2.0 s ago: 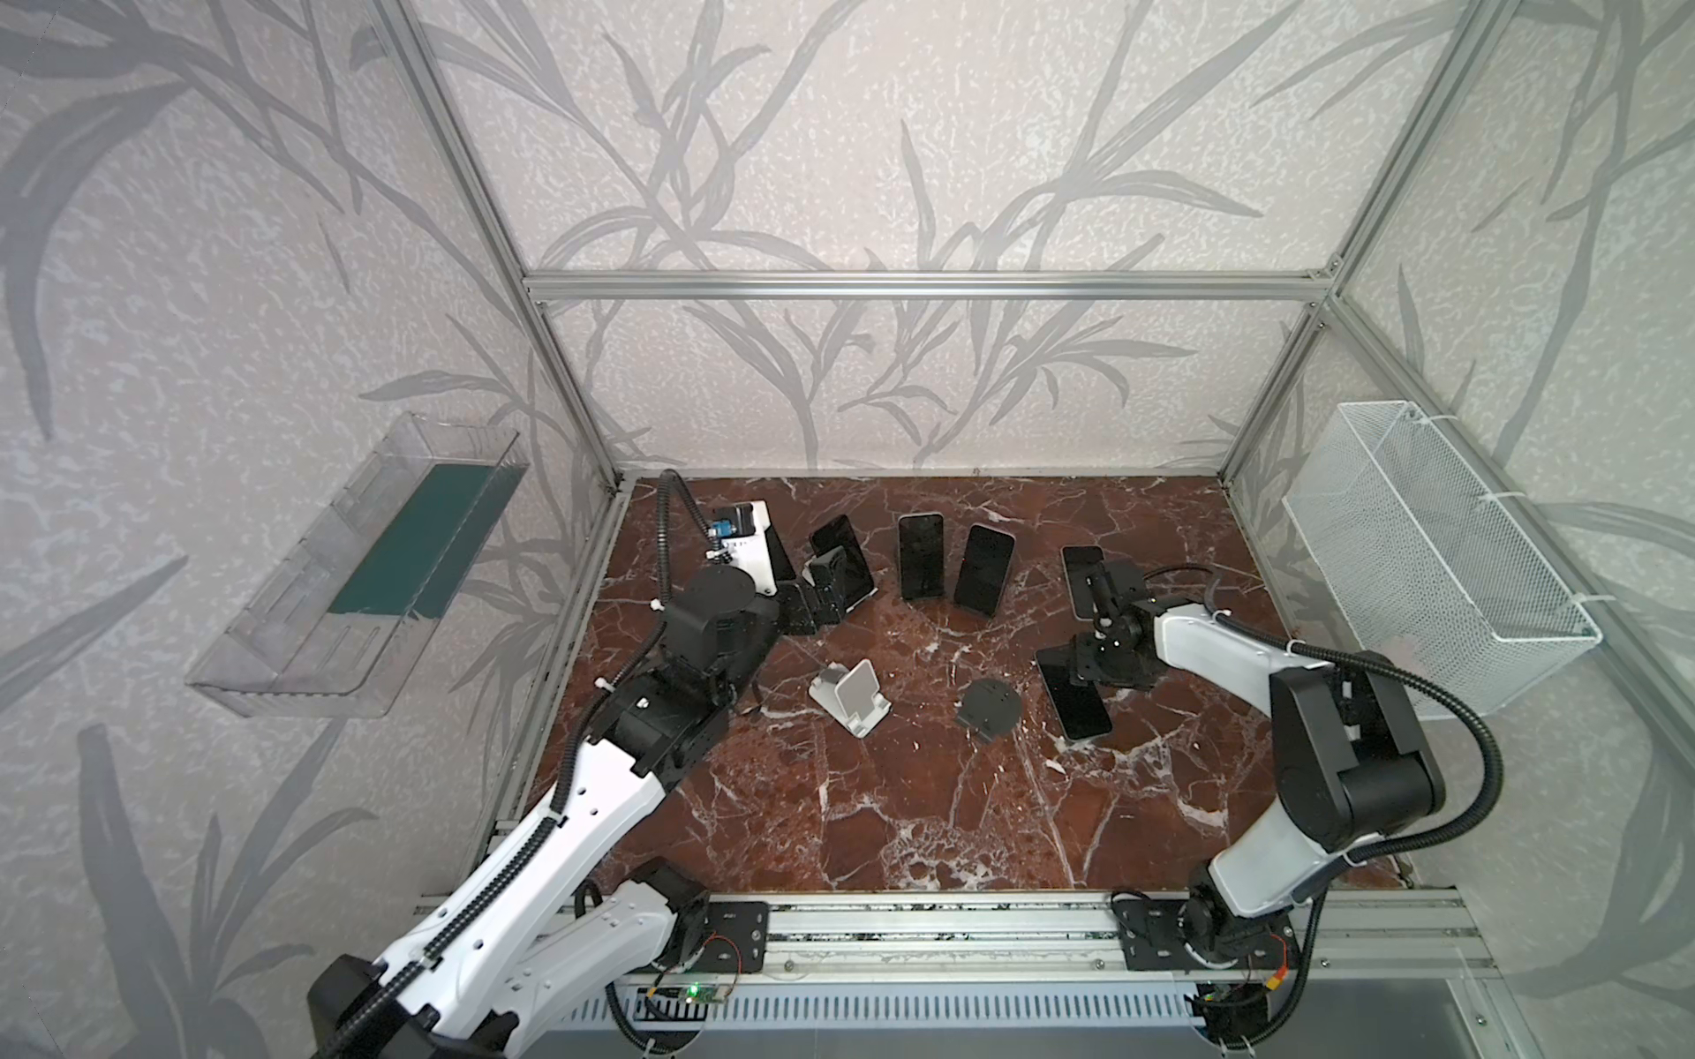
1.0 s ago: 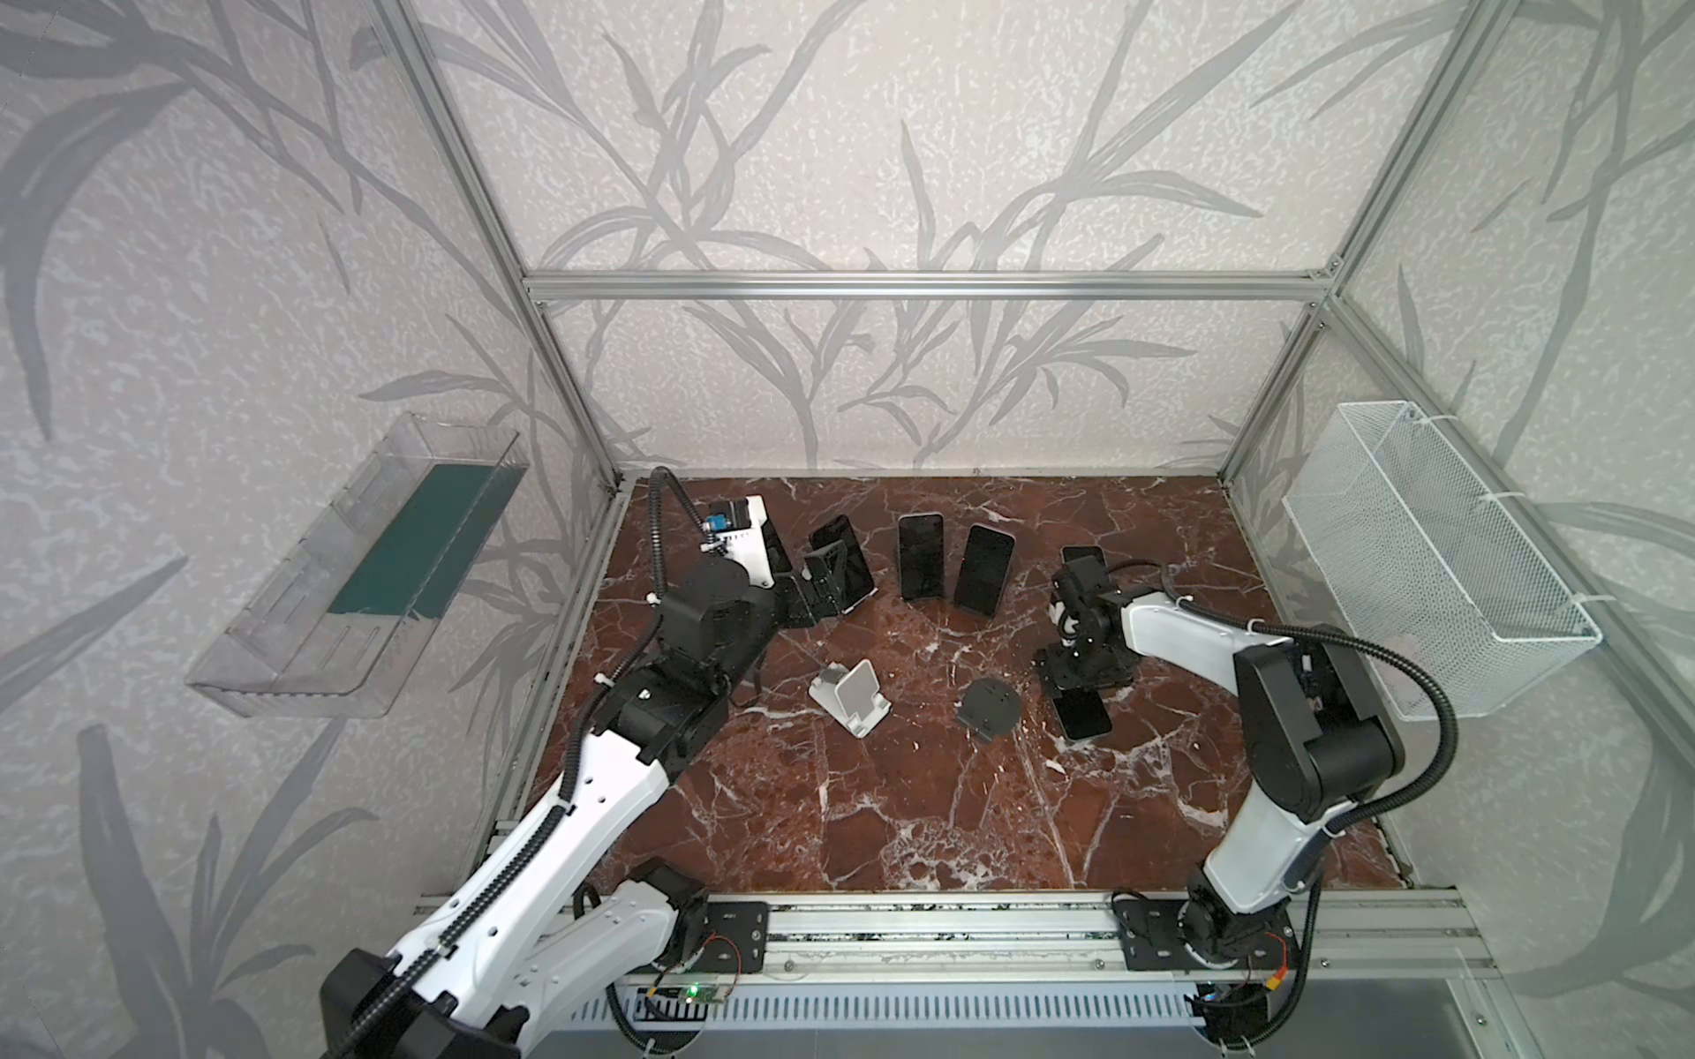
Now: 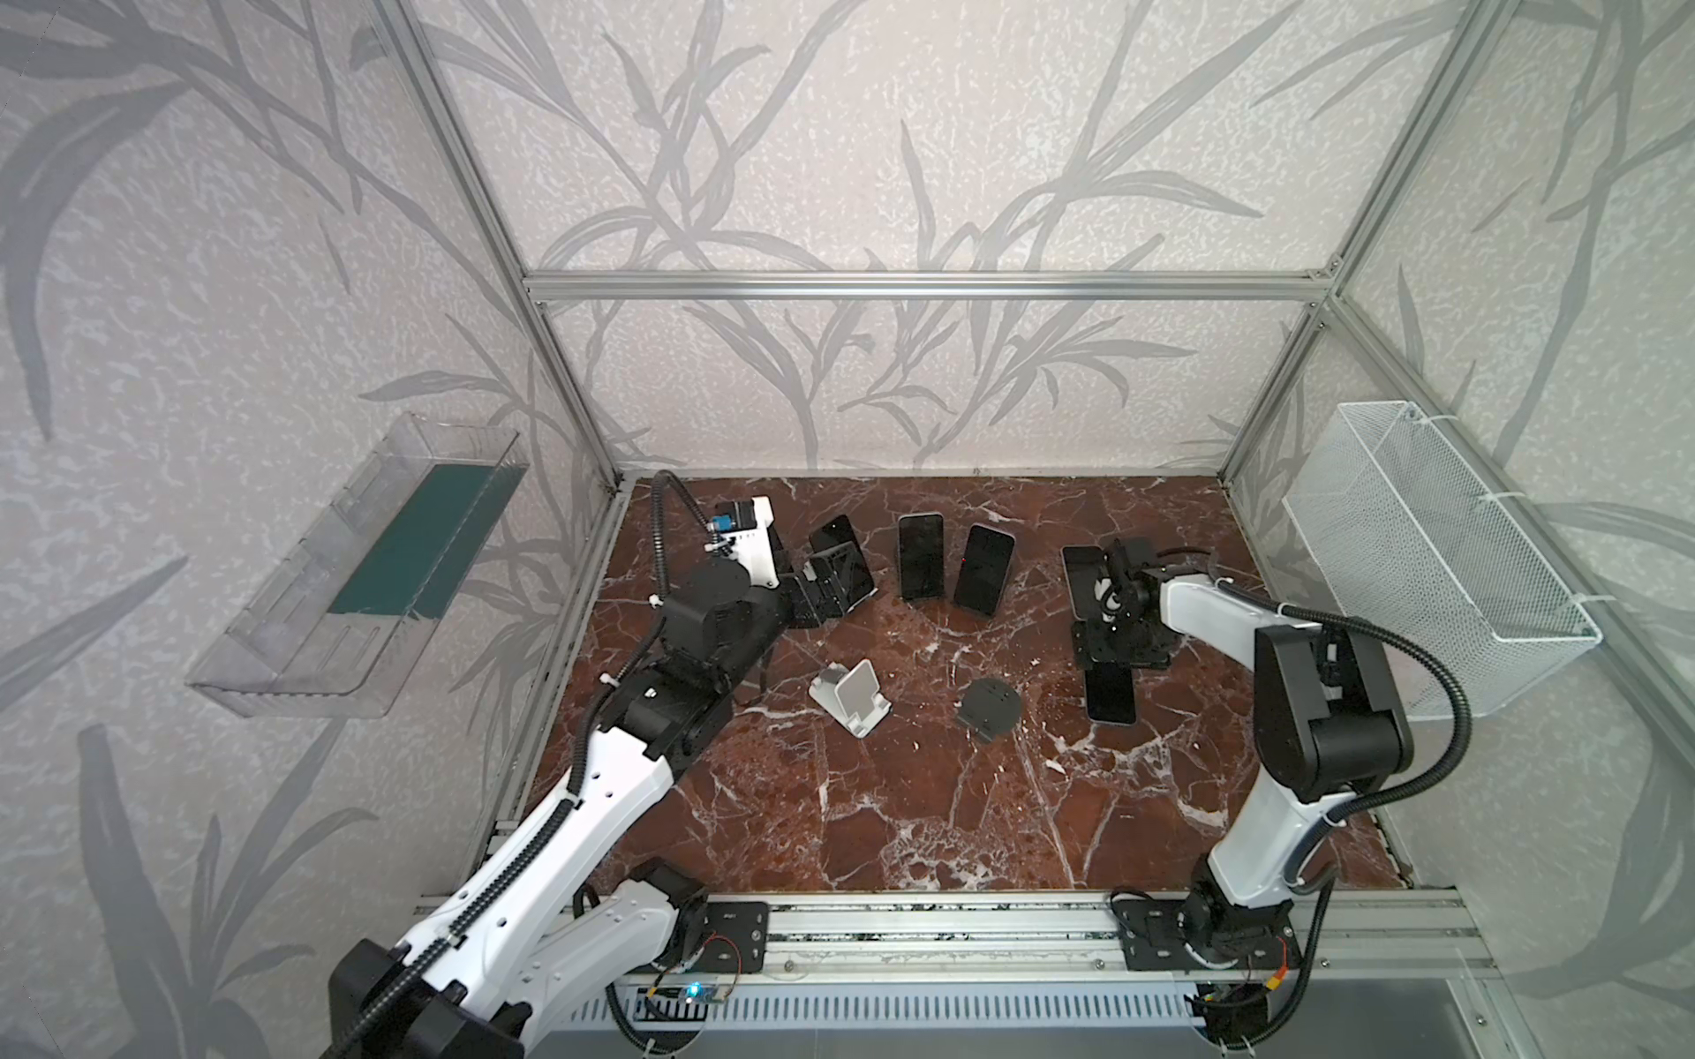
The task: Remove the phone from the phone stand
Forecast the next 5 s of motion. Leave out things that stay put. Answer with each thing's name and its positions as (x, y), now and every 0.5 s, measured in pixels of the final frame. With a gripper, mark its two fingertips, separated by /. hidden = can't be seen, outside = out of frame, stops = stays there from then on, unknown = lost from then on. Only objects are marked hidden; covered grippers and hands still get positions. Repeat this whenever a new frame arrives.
white phone stand: (850, 696) (850, 696) (850, 696) (850, 696) (853, 700) (918, 658) (1052, 558) (1126, 537) (1152, 552) stops
robot's left gripper: (791, 553)/(851, 548) (760, 578)/(823, 560) (731, 572)/(798, 552) (735, 569)/(801, 550) (740, 569)/(804, 550) (739, 568)/(801, 547) (742, 568)/(802, 547) (750, 572)/(809, 552) (766, 577)/(822, 556) stops
robot's right gripper: (1076, 662)/(1130, 663) (1044, 646)/(1106, 645) (892, 699)/(946, 659) (823, 707)/(872, 666) (832, 694)/(866, 669) (863, 671)/(900, 643) (1035, 543)/(1084, 535) (1115, 520)/(1161, 524) (1147, 529)/(1189, 536) (1136, 528)/(1176, 531) (1132, 533)/(1185, 537)

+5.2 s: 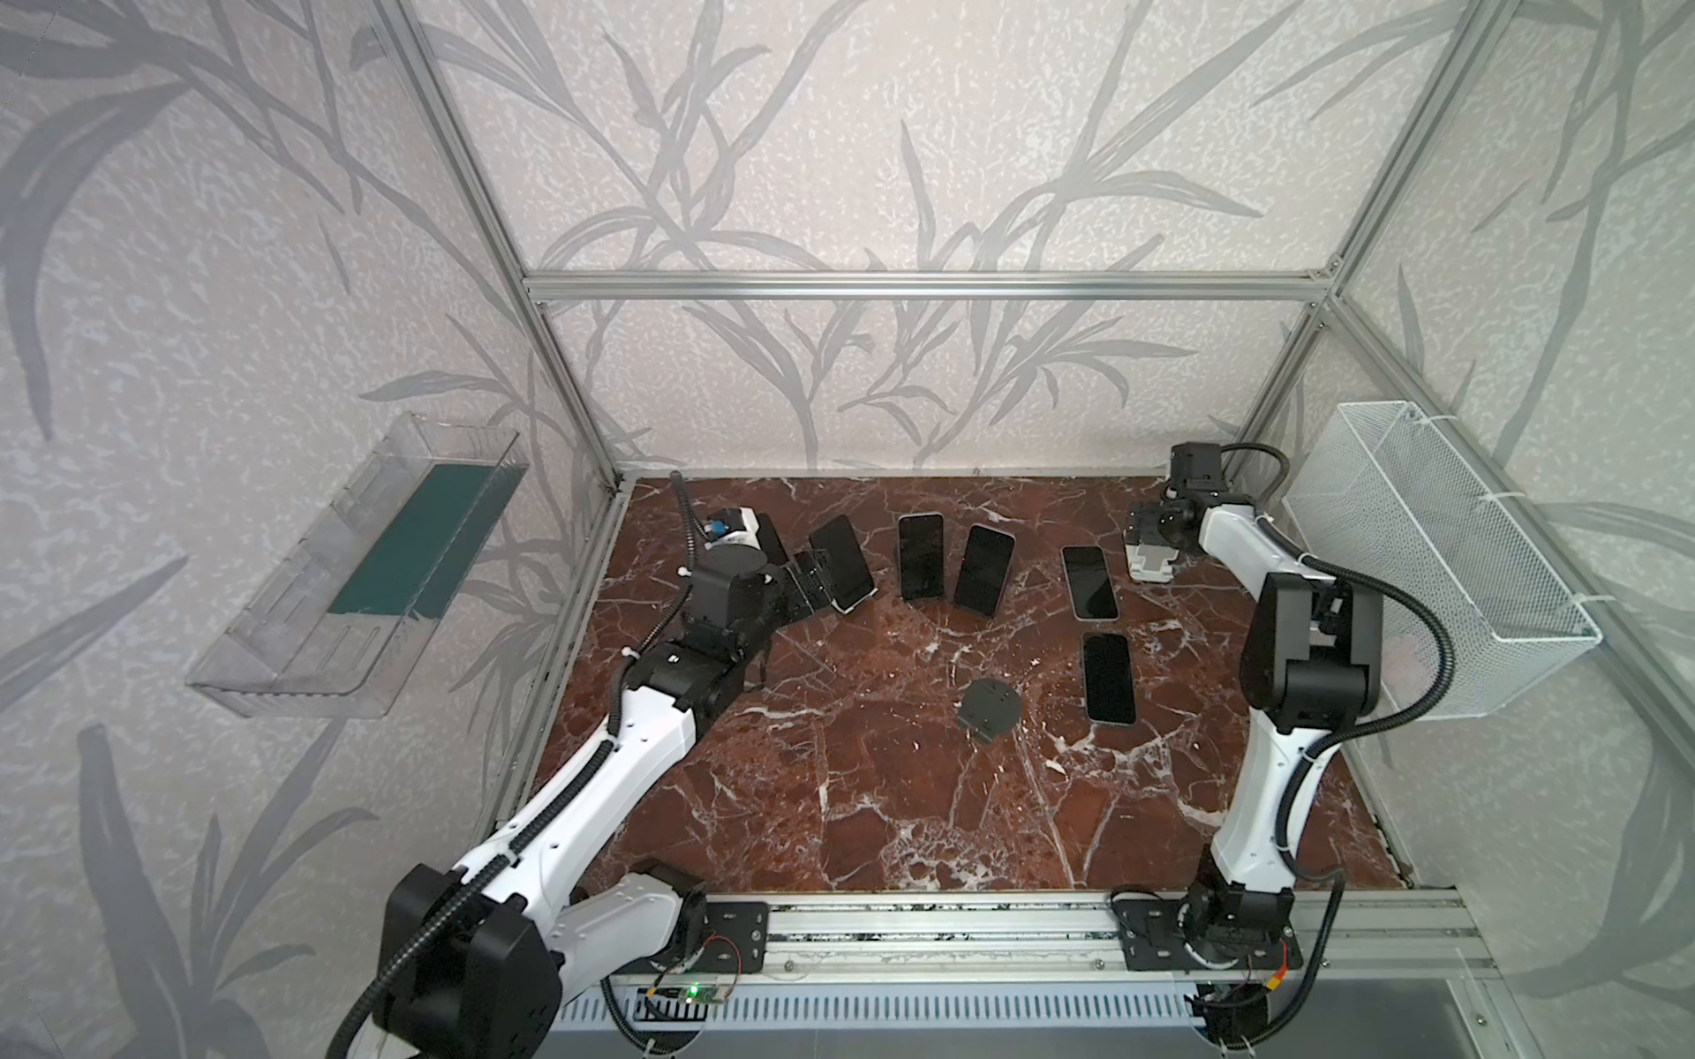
robot's right gripper: (1134, 525)/(1193, 531) (1068, 536)/(1140, 538) (1015, 680)/(1086, 693) (976, 682)/(1040, 716) (964, 676)/(1024, 715) (976, 687)/(1025, 711) (995, 708)/(1059, 713) (979, 703)/(1047, 693) (992, 711)/(1033, 706) (987, 709)/(1035, 700) (994, 695)/(1035, 687)

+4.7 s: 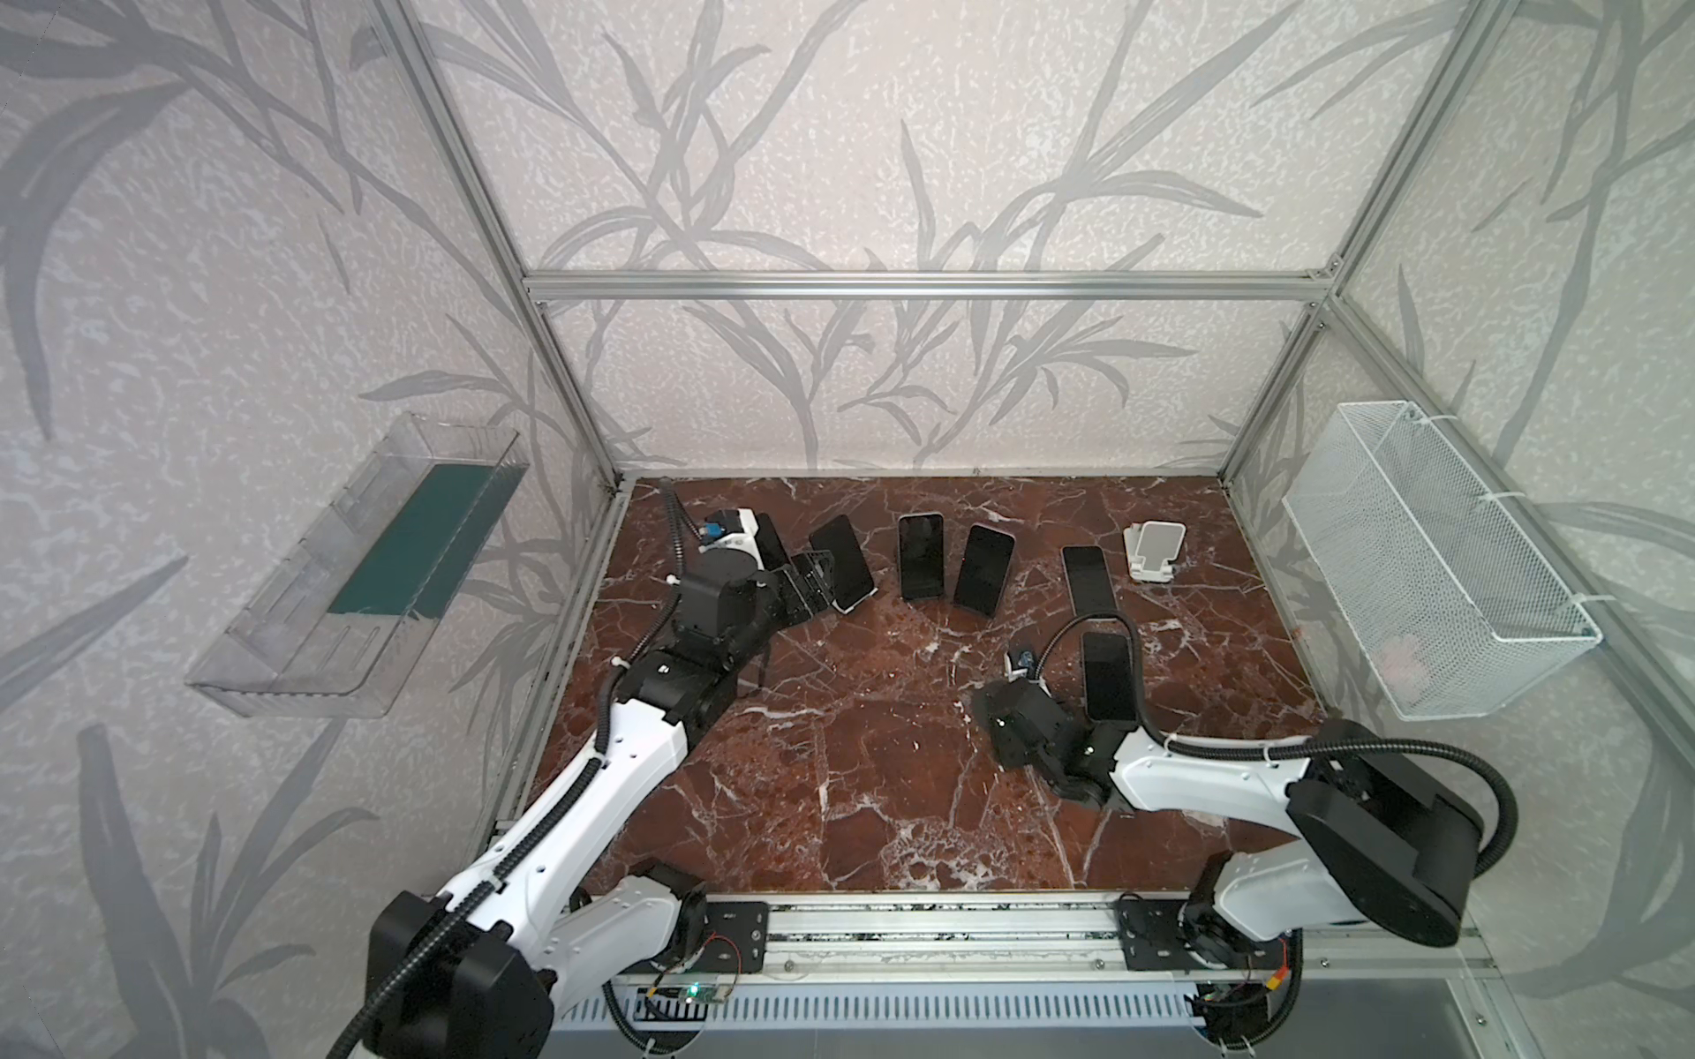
robot's right gripper: (994, 718)/(1038, 708) (985, 701)/(1045, 686) (993, 709)/(1036, 695) (993, 700)/(1021, 690) (970, 723)/(1012, 710) (972, 764)/(1019, 759) (925, 774)/(970, 768) (958, 754)/(1027, 743) (943, 725)/(1012, 715) (947, 726)/(992, 720) (960, 715)/(1000, 709)

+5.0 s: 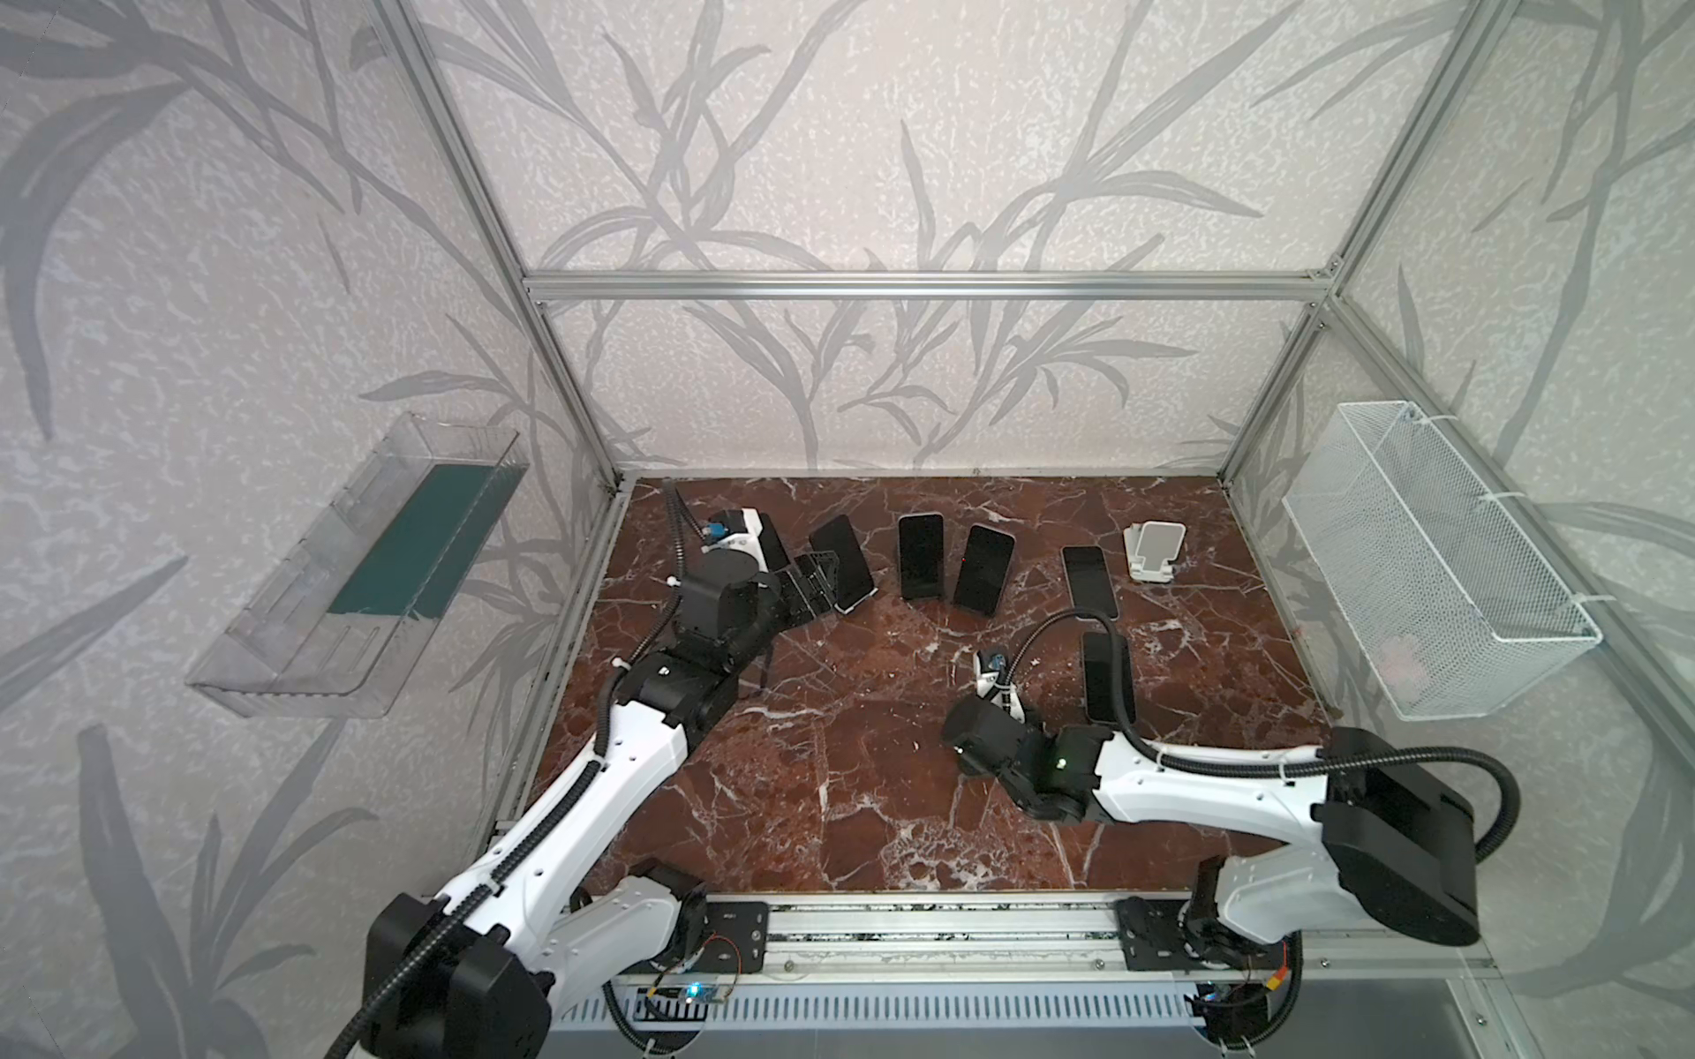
robot's right gripper: (960, 715)/(1001, 709) (1092, 591)/(1134, 597) (1135, 589)/(1175, 593) (1162, 582)/(1199, 591) (1161, 593)/(1207, 613) (1154, 553)/(1218, 578) (1026, 556)/(1097, 569) (973, 523)/(1039, 539) (959, 519)/(1021, 536) (962, 523)/(1021, 545) (966, 532)/(1014, 550)

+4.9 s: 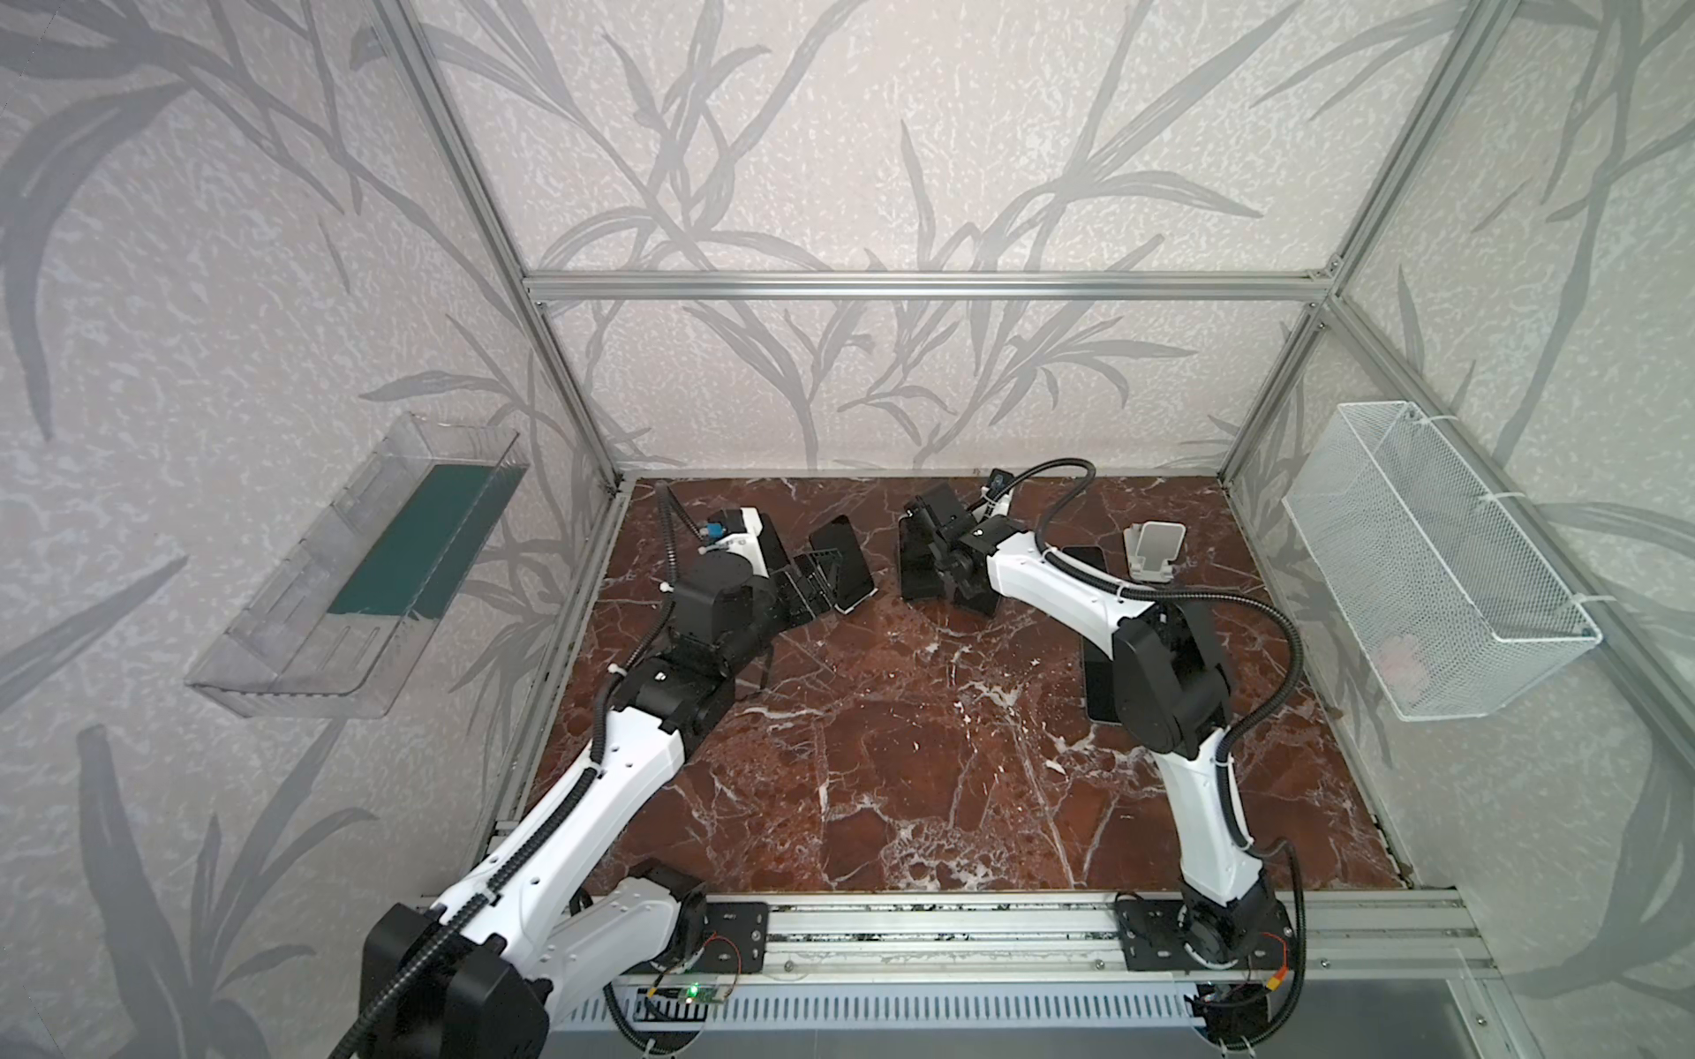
black smartphone: (983, 569) (983, 569) (975, 567) (1025, 569) (1051, 627) (1054, 646) (1050, 652) (1047, 656) (1047, 657) (1045, 666) (1045, 671)
robot's left gripper: (793, 572)/(837, 554) (793, 572)/(837, 554) (797, 573)/(840, 555) (810, 586)/(852, 569) (824, 587)/(864, 571) (840, 551)/(880, 535) (891, 554)/(937, 545) (884, 564)/(928, 551) (886, 559)/(927, 545) (895, 554)/(933, 541) (900, 554)/(936, 542)
robot's right gripper: (965, 529)/(1015, 548) (969, 541)/(1012, 554) (968, 530)/(1013, 541) (1017, 537)/(1070, 543) (1035, 601)/(1088, 600) (1031, 616)/(1084, 613) (1034, 615)/(1084, 614) (1020, 628)/(1066, 628) (1016, 637)/(1061, 639) (1012, 641)/(1056, 644) (1013, 653)/(1057, 657)

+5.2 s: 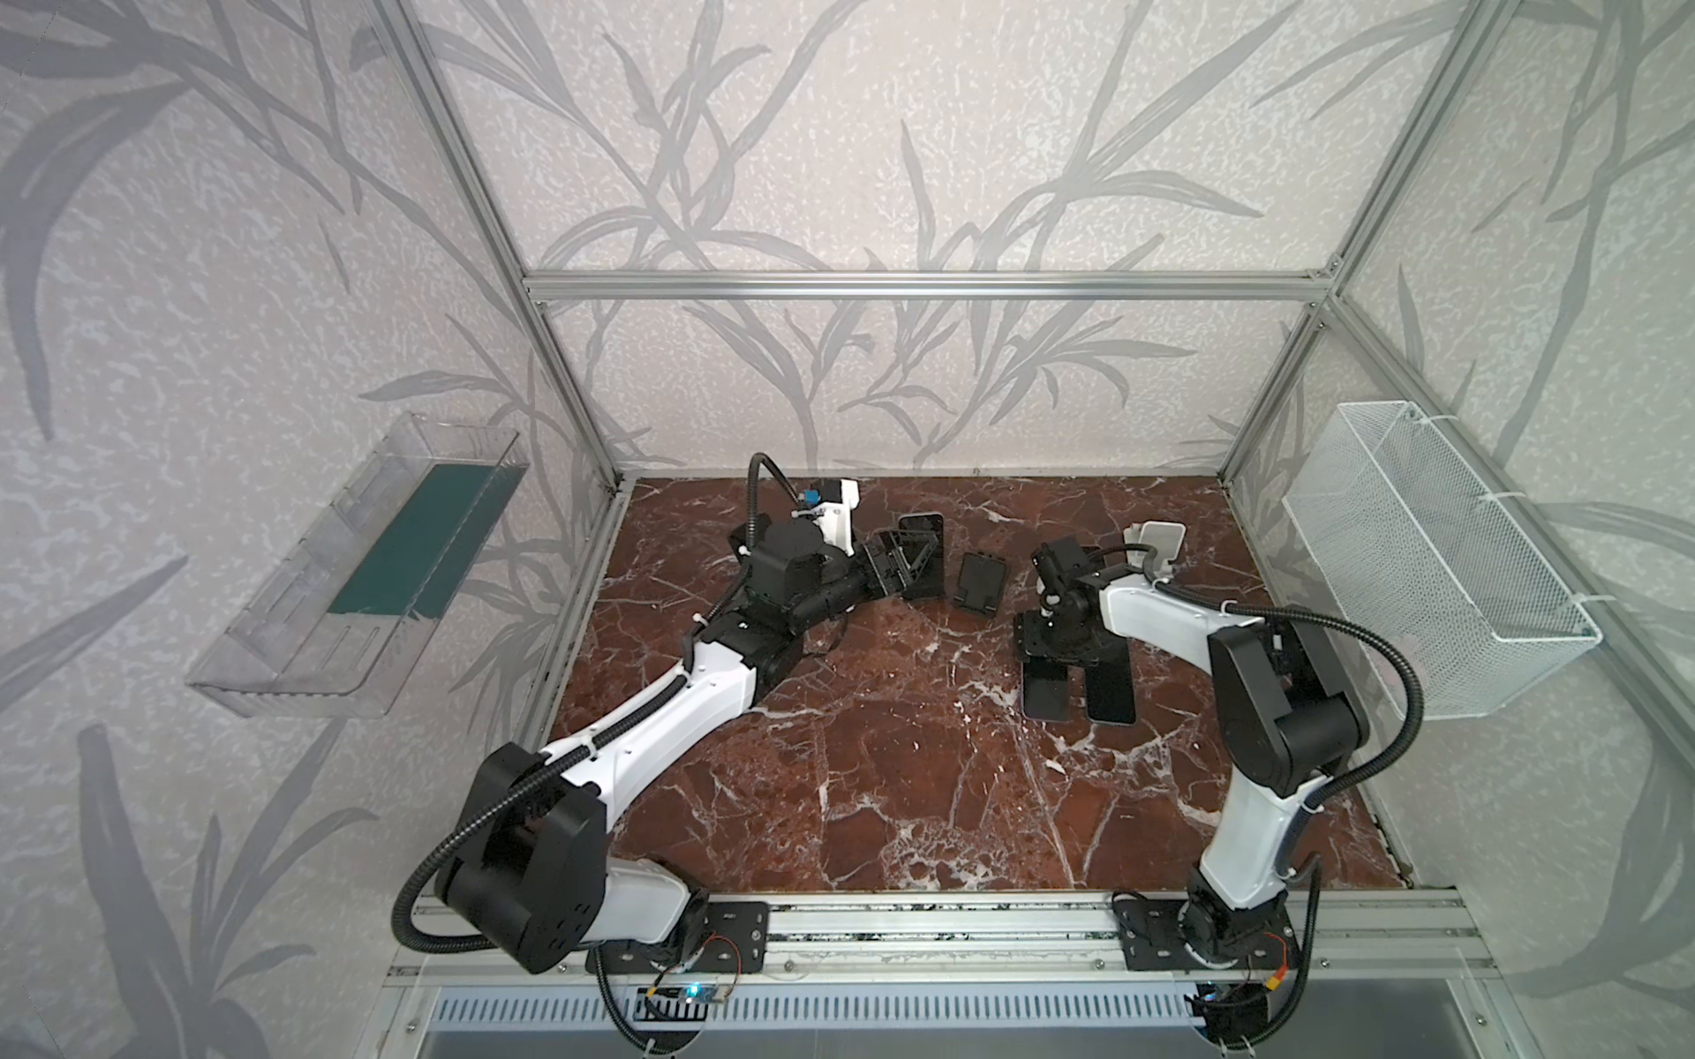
robot's left gripper: (901, 551)/(936, 540) (893, 551)/(926, 538) (863, 544)/(896, 528) (846, 533)/(882, 518) (760, 538)/(815, 513) (710, 554)/(760, 514) (727, 559)/(772, 519) (735, 560)/(780, 522) stops
robot's right gripper: (1014, 654)/(1059, 658) (1017, 653)/(1063, 655) (1012, 650)/(1061, 654) (1012, 660)/(1068, 661) (1009, 599)/(1068, 597) (985, 609)/(1028, 600) (927, 557)/(985, 547) (899, 541)/(959, 529) (890, 532)/(948, 522) stops

